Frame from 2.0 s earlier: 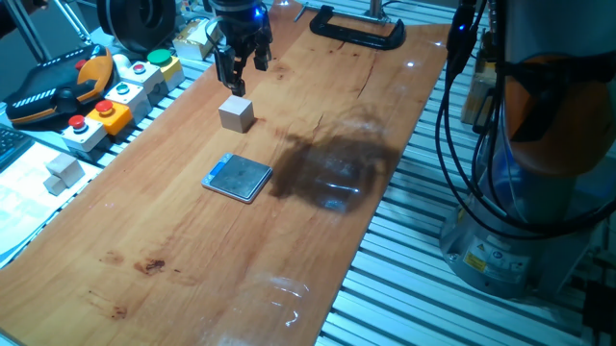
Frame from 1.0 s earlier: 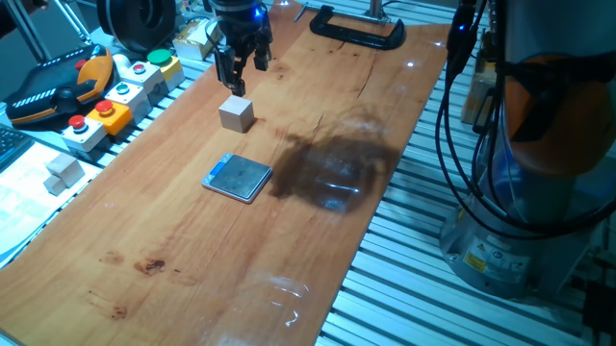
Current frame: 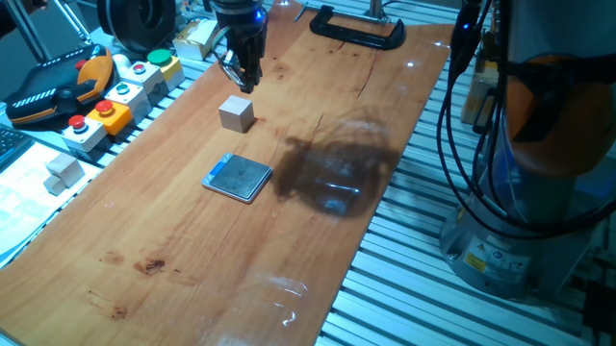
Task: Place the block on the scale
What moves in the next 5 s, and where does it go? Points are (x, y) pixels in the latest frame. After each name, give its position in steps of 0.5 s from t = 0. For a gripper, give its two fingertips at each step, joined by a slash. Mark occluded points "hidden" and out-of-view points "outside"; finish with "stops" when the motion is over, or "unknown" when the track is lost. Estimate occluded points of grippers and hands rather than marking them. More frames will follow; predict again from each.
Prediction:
gripper: (248, 89)/(253, 83) (249, 87)/(249, 87) (247, 92)/(247, 92) (244, 93)/(244, 93) (243, 92)/(243, 92) (246, 92)/(246, 92) (248, 92)/(248, 92) (248, 92)/(248, 92) (248, 92)/(248, 92) (245, 92)/(245, 92) (239, 95)/(243, 91)

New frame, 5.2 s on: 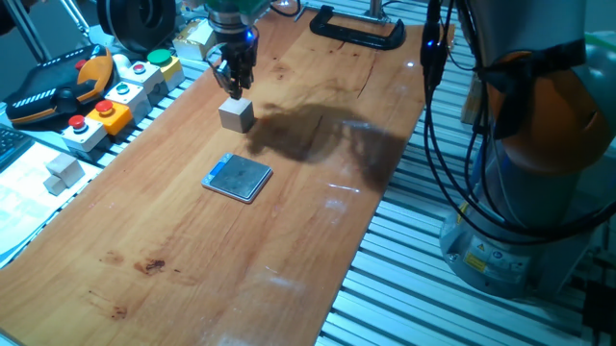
gripper: (238, 95)/(243, 90) (231, 99)/(244, 83) (227, 104)/(244, 86) (227, 106)/(244, 86) (225, 108)/(243, 88) (226, 111)/(243, 90) (226, 112)/(243, 92) (225, 115)/(243, 95) (225, 117)/(242, 97) stops

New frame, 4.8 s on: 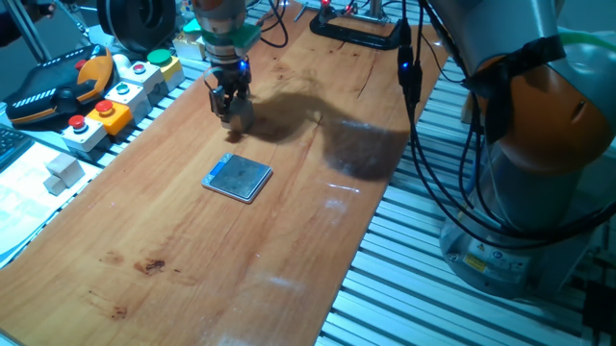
wooden block: (236, 113) (237, 114) (237, 109) (237, 109) (238, 117) (237, 123) (237, 127) (237, 127) (236, 131) (236, 136) (235, 144)
gripper: (225, 120)/(242, 101) (227, 118)/(240, 104) (227, 110)/(240, 95) (227, 112)/(241, 96) (227, 120)/(241, 103) (227, 126)/(240, 109) (227, 131)/(240, 114) (226, 131)/(241, 114) (225, 131)/(242, 113) (225, 135)/(240, 117) (224, 148)/(239, 130)

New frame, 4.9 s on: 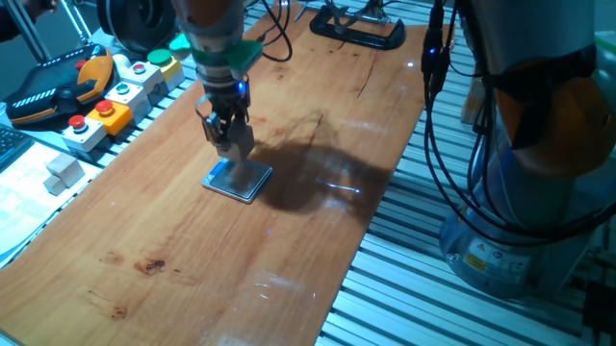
wooden block: (235, 142) (235, 151) (236, 158) (237, 162) stops
gripper: (224, 146)/(239, 128) (224, 155)/(238, 136) (225, 161)/(239, 142) (225, 166)/(240, 147) stops

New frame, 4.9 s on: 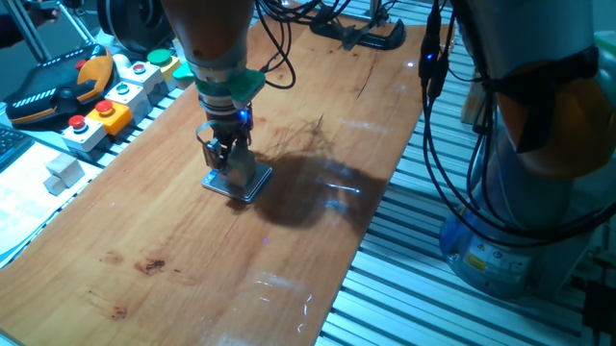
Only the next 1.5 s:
gripper: (224, 170)/(241, 150) (223, 167)/(241, 146) (221, 160)/(240, 138) (224, 146)/(241, 127)

